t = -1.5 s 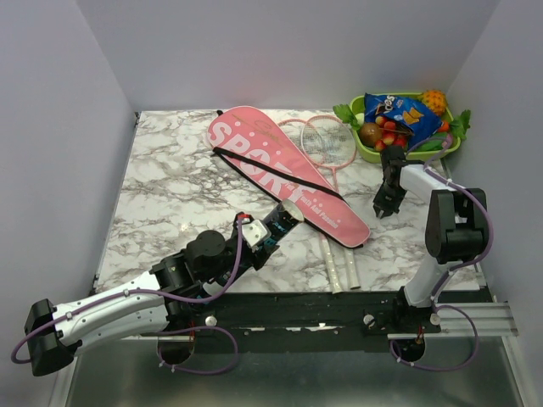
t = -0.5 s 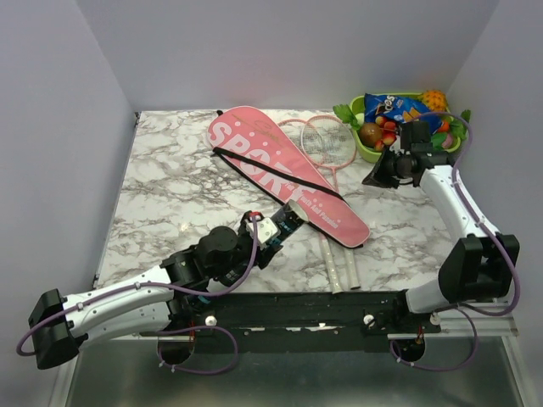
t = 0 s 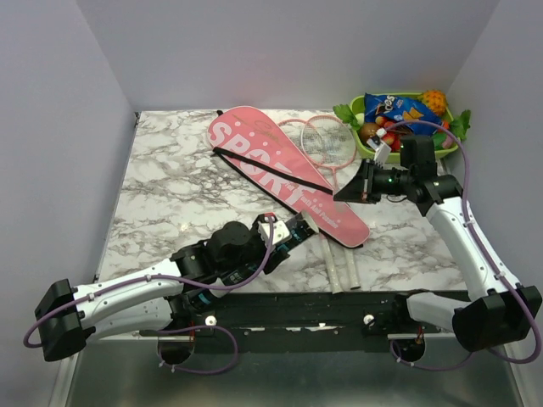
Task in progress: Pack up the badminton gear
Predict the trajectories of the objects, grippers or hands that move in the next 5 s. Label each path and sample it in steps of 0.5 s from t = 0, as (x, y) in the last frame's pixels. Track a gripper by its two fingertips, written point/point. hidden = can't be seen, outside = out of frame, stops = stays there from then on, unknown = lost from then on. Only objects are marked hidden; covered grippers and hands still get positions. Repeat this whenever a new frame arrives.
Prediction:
black shuttlecock tube: (252, 262) (252, 263) (252, 265) (252, 265) (252, 265) (251, 266) (250, 266) (249, 264) (247, 261) (243, 258) (239, 247)
translucent tube lid: (339, 199) (327, 212) (315, 224) (309, 229) (307, 230) (306, 233) (304, 233) (302, 231) (297, 223) (293, 218) (293, 206)
robot's left gripper: (279, 234)/(290, 254) (281, 238)/(291, 259) (279, 240)/(288, 262) (278, 240)/(287, 262) (278, 241)/(287, 263) (277, 242)/(286, 264) (275, 242)/(284, 264) (273, 240)/(283, 262) (271, 234)/(281, 257) (265, 232)/(276, 254) (259, 227)/(271, 250)
robot's right gripper: (335, 197)/(335, 197) (320, 211)/(320, 211) (315, 222)/(315, 222) (310, 228)/(310, 228) (307, 231)/(307, 231) (306, 235)/(306, 235) (303, 238)/(303, 238) (301, 236)/(301, 236) (296, 225)/(295, 225) (291, 217)/(290, 217) (290, 221)/(290, 221)

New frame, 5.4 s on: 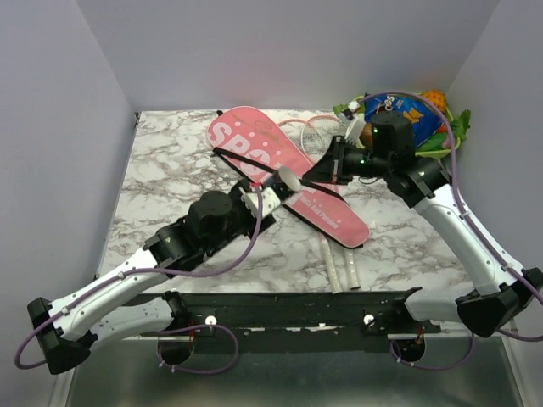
black shuttlecock tube: (232, 221) (193, 202) (165, 198) stops
translucent tube lid: (288, 179) hidden hidden hidden hidden (168, 148) (168, 148) (168, 148) (168, 148) hidden (168, 148)
pink racket bag: (283, 173) (283, 173) (283, 173) (283, 173) (283, 173) (283, 173) (283, 171) (281, 170) (250, 154) (254, 176) (246, 188)
robot's left gripper: (256, 191)/(271, 212) (205, 153)/(224, 163) (160, 164)/(179, 165) (145, 164)/(171, 164) (186, 140)/(216, 142) (197, 201)/(225, 199) (197, 206)/(225, 204) (197, 206)/(224, 205) (190, 200)/(218, 199) (186, 192)/(215, 192) (190, 195)/(219, 195)
robot's right gripper: (305, 176)/(305, 176) (325, 198)/(325, 198) (322, 207)/(322, 207) (321, 208)/(322, 208) (306, 191)/(316, 192) (286, 211)/(300, 204) (293, 211)/(305, 202) (302, 205)/(302, 205) (270, 170)/(270, 170) (268, 198)/(268, 198) (253, 188)/(266, 196)

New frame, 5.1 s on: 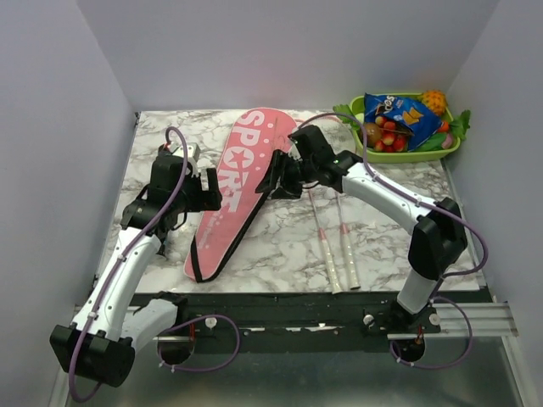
pink racket bag: (243, 188) (243, 188) (243, 188) (242, 188) (241, 186) (248, 181) (249, 180) stops
pink badminton racket: (339, 198) (339, 198) (339, 198) (339, 198) (339, 198) (339, 198) (339, 198) (339, 198) (335, 198) (346, 198) (347, 240)
robot's left gripper: (192, 196)/(221, 196) (220, 218)/(247, 223) (218, 232)/(244, 239) (225, 234)/(239, 238) (233, 237)/(233, 237) (246, 215)/(246, 215) (243, 202)/(243, 202) (239, 200)/(239, 200) (240, 201)/(240, 201) (241, 199)/(241, 199) (242, 194)/(242, 194)
robot's right gripper: (257, 191)/(272, 197) (290, 217)/(307, 216) (299, 227)/(316, 226) (300, 228)/(316, 227) (301, 230)/(316, 230) (312, 204)/(328, 204) (332, 188)/(348, 191) (333, 194)/(344, 196) (337, 196)/(337, 196) (346, 192)/(346, 192) (347, 237)/(347, 237)

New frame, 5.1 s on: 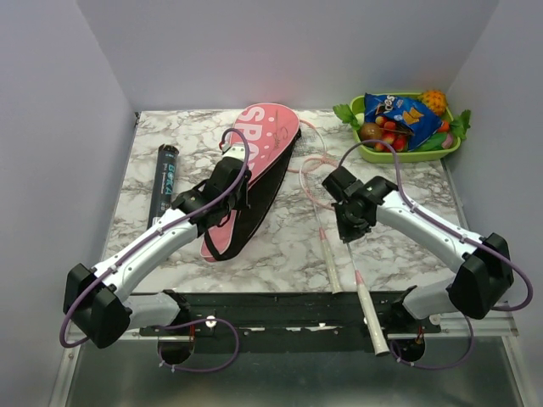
pink badminton racket: (347, 248) (325, 238) (303, 222) (283, 200) (279, 190) (280, 188) (281, 188) (281, 188) (272, 181) (264, 181) (261, 184)
robot's left gripper: (243, 194)/(243, 194) (242, 196)/(242, 196) (245, 205)/(245, 205) (254, 211)/(254, 211) (258, 215)/(258, 215) (263, 214)/(263, 214) (264, 212)/(264, 212) (263, 210)/(263, 210) (264, 220)/(264, 220) (273, 216)/(273, 216) (274, 217)/(274, 217)
robot's right gripper: (347, 239)/(347, 239) (326, 230)/(326, 230) (302, 218)/(302, 218) (278, 199)/(278, 199) (275, 196)/(289, 195) (299, 216)/(314, 214) (301, 251)/(313, 249) (304, 257)/(309, 256) (290, 243)/(296, 243) (276, 244)/(281, 244) (270, 247)/(277, 248)

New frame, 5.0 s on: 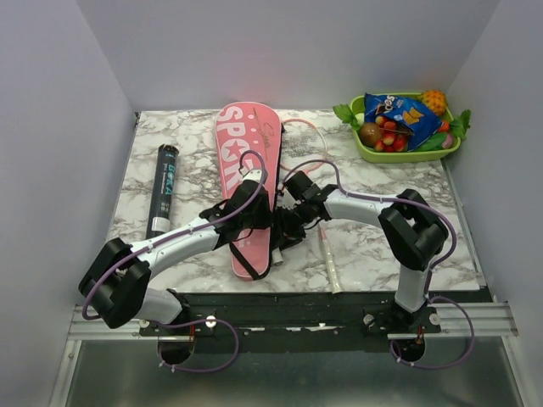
robot's left gripper: (274, 217)/(274, 217) (271, 219)/(271, 219) (252, 210)/(264, 210) (231, 238)/(231, 238) (225, 252)/(225, 252) (230, 255)/(230, 255) (231, 254)/(231, 254) (234, 253)/(234, 253) (235, 252)/(235, 252) (230, 250)/(230, 250) (236, 230)/(236, 230)
robot's right gripper: (270, 247)/(277, 248) (273, 239)/(283, 240) (277, 246)/(286, 247) (275, 250)/(283, 251) (275, 251)/(283, 253) (275, 251)/(278, 252) (269, 251)/(270, 252) (250, 250)/(250, 250) (241, 249)/(244, 251) (269, 240)/(277, 240) (307, 181)/(321, 182)

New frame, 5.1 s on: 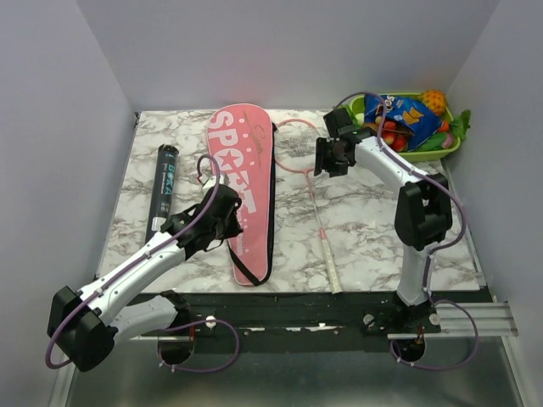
pink badminton racket: (313, 202) (313, 202) (313, 202) (314, 202) (319, 204) (331, 214) (336, 236) (335, 247) (328, 254) (325, 258) (324, 265)
robot's left gripper: (239, 226)/(239, 226) (249, 217)/(249, 217) (253, 217)/(253, 217) (253, 217)/(253, 217) (252, 210)/(258, 211) (262, 220)/(273, 222) (259, 228)/(270, 231) (259, 235)/(270, 238) (260, 236)/(271, 239) (248, 222)/(263, 224) (241, 229)/(256, 230)
robot's right gripper: (314, 175)/(328, 176) (312, 188)/(325, 188) (308, 196)/(321, 196) (315, 199)/(315, 199) (319, 199)/(319, 199) (333, 211)/(333, 211) (336, 230)/(336, 230) (336, 241)/(336, 241) (326, 249)/(326, 249) (324, 253)/(324, 253) (323, 258)/(323, 258)

